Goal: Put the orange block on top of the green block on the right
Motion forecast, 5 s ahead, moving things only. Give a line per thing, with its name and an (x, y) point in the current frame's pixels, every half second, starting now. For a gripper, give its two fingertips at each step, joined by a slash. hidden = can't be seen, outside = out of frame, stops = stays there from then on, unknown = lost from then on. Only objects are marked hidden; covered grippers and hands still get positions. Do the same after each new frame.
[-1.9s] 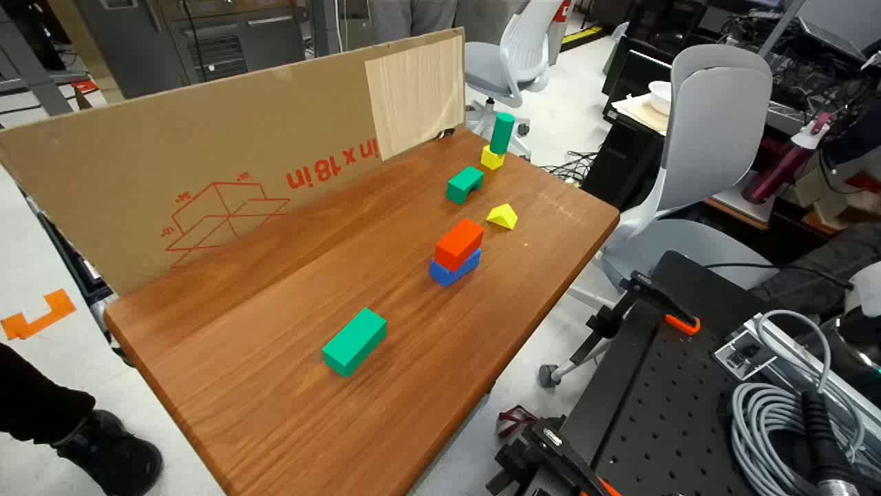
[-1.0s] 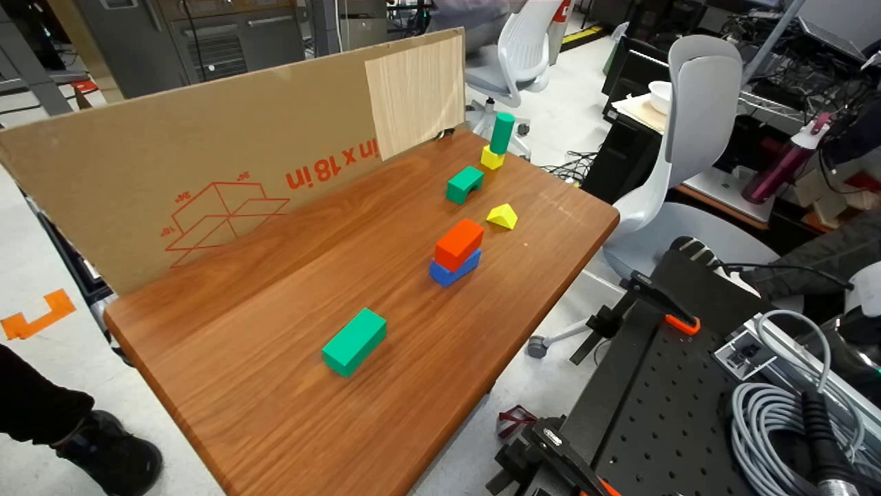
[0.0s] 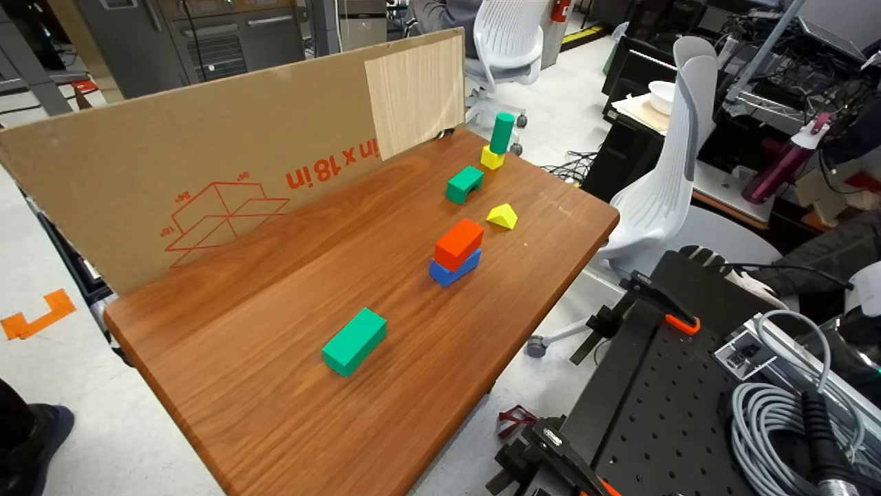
gripper: outside outside outside outside outside (816, 67)/(822, 106) (717, 119)/(692, 156) (654, 167)/(613, 203) (594, 197)/(550, 234) (551, 200)/(509, 237) (517, 213)/(478, 252)

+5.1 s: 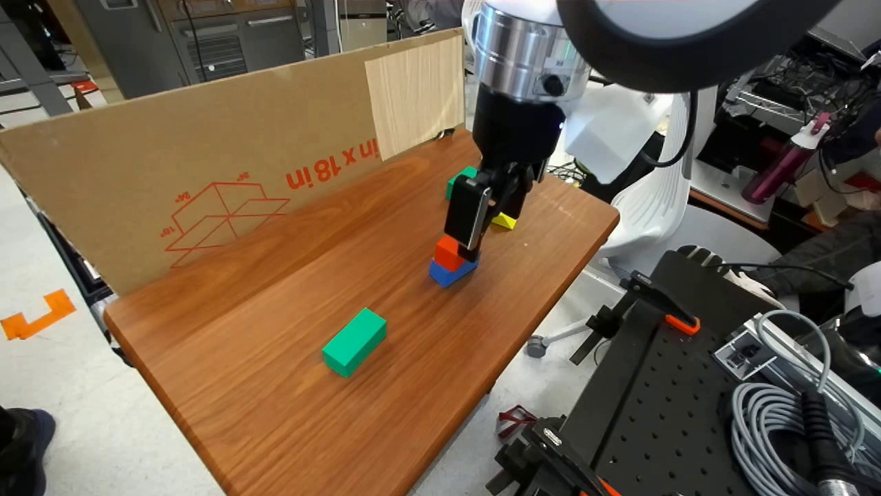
orange rectangular block: (458, 244) (458, 244) (458, 244) (458, 244) (459, 243) (464, 237) (471, 217) (495, 192) (483, 185) (479, 173) (474, 167)
gripper: (508, 216)/(469, 256) (488, 215)/(448, 257) (479, 216)/(440, 259) (476, 219)/(438, 263) (488, 224)/(450, 266) (480, 238)/(453, 269) (489, 217)/(463, 246) (514, 194)/(487, 217) (502, 189)/(475, 209) (499, 178)/(472, 194) (495, 172)/(468, 187)

